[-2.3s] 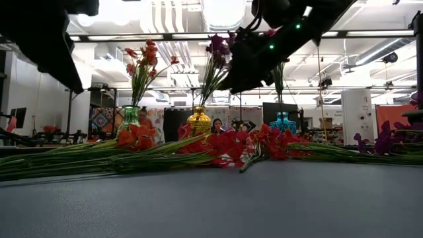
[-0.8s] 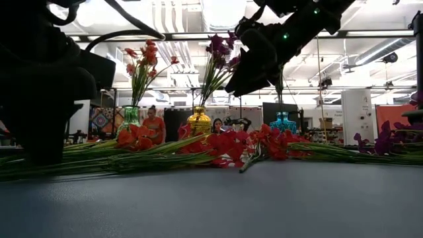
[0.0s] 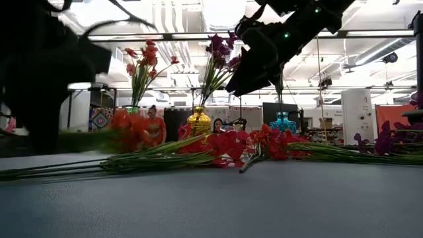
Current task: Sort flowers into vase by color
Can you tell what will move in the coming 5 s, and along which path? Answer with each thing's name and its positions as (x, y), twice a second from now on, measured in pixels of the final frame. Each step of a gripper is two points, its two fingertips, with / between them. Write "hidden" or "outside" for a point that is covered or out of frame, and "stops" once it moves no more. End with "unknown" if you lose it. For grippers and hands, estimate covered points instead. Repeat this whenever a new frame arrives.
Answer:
orange flower bunch: (86, 137) (104, 56) (127, 6) (142, 8) (137, 19) (135, 32) (138, 50) (137, 63) (135, 71) (134, 75) (133, 81)
robot's left gripper: (49, 149)/(50, 149) (113, 43)/(113, 43) outside outside (144, 8)/(144, 8) (137, 42)/(137, 42) (143, 53)/(143, 53) (138, 60)/(138, 59) (136, 66)/(137, 66) (135, 68)/(141, 65) (130, 81)/(140, 79)
robot's right gripper: (228, 90)/(235, 94) (246, 53)/(249, 63) (243, 51)/(246, 61) (238, 44)/(241, 54) stops

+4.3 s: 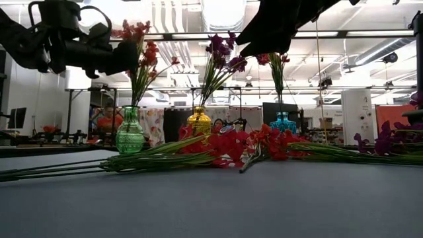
orange flower bunch: (134, 73) (133, 79) (132, 85) stops
purple flower bunch: (405, 138) (405, 138) (405, 138) (405, 138) (405, 138) (405, 138) (405, 138) (405, 138) (401, 128) (398, 118) (366, 81)
purple flower bunch: (394, 144) (394, 144) (394, 144) (394, 144) (394, 144) (394, 144) (394, 144) (394, 144) (388, 144) (381, 144) (371, 144)
robot's left gripper: (135, 67)/(139, 65) (135, 75)/(144, 72) (123, 87)/(135, 84) (106, 91)/(117, 85) (84, 98)/(92, 87) (88, 99)/(92, 87) (112, 84)/(114, 77) (121, 79)/(124, 74) (122, 78)/(126, 74) stops
robot's right gripper: (237, 43)/(241, 54) (237, 43)/(241, 54) (237, 43)/(241, 54) (242, 51)/(247, 63) (299, 89)/(307, 103) (405, 81)/(418, 98) outside outside outside outside (401, 69)/(401, 70)

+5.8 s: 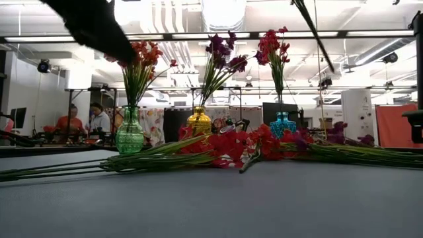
purple flower bunch: (303, 11) hidden (216, 10) (206, 18) (204, 25) (202, 31) (202, 33) (202, 35) (202, 34) (201, 28) (201, 29)
robot's left gripper: (131, 61)/(135, 57) (137, 36)/(142, 36) (121, 39)/(127, 44) (119, 41)/(125, 47) (118, 48)/(124, 55) stops
robot's right gripper: outside outside outside (204, 16)/(204, 16) (202, 24)/(202, 24) (200, 32)/(200, 32) (200, 31)/(201, 32) (200, 34)/(201, 34) (200, 34)/(200, 34) (199, 28)/(199, 28) (198, 31)/(199, 31)

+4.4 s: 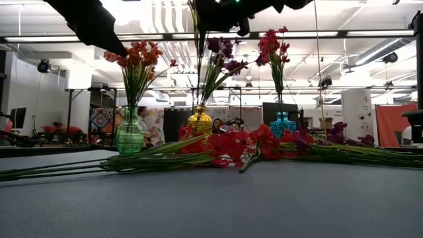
purple flower bunch: (201, 28) (201, 29) (201, 30) (201, 29) (200, 28) (200, 29) (200, 30) (200, 32) (200, 37) (202, 49) (201, 78)
robot's right gripper: (199, 27)/(199, 27) (199, 29)/(199, 30) (198, 31)/(199, 31) (198, 31)/(199, 31) (198, 28)/(198, 28) (197, 29)/(197, 29) (197, 31)/(198, 31) (197, 31)/(199, 32) (197, 32)/(202, 34) (195, 32)/(205, 36) (196, 33)/(209, 38)

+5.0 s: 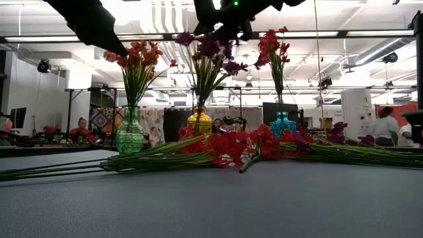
robot's left gripper: (120, 47)/(126, 55) (120, 47)/(126, 55) (124, 50)/(129, 55) (134, 48)/(138, 49) (132, 51)/(136, 49) (134, 50)/(139, 47) (136, 48)/(140, 46) (138, 87)/(138, 82) (95, 147)/(80, 153) (94, 170)/(87, 181) (82, 175)/(82, 175)
robot's right gripper: (196, 33)/(209, 38) (194, 20)/(209, 27) outside outside/(262, 8) (312, 36)/(311, 45) (361, 78)/(357, 81) (302, 109)/(307, 109) (294, 109)/(298, 109) (298, 106)/(301, 107) (294, 102)/(297, 105) (303, 99)/(304, 103)

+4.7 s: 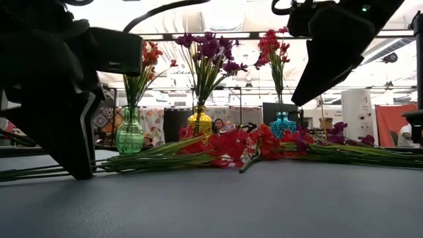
red flower bunch: (153, 157) hidden hidden hidden (209, 20) (215, 22) (230, 20) (270, 20) (284, 25) (283, 28) (282, 32)
robot's left gripper: (89, 176)/(85, 182) (80, 152)/(79, 152) outside outside (228, 2)/(228, 2) (229, 5)/(229, 3) (218, 27)/(222, 18) (183, 60)/(186, 58) (180, 66)/(183, 63) (179, 68)/(182, 65) (178, 69)/(182, 67)
robot's right gripper: (295, 102)/(298, 104) (310, 98)/(309, 101) (337, 102)/(331, 104) outside/(258, 15) outside outside outside (269, 15)/(270, 15) (278, 31)/(279, 32) (278, 39)/(278, 39) (274, 45)/(275, 45)

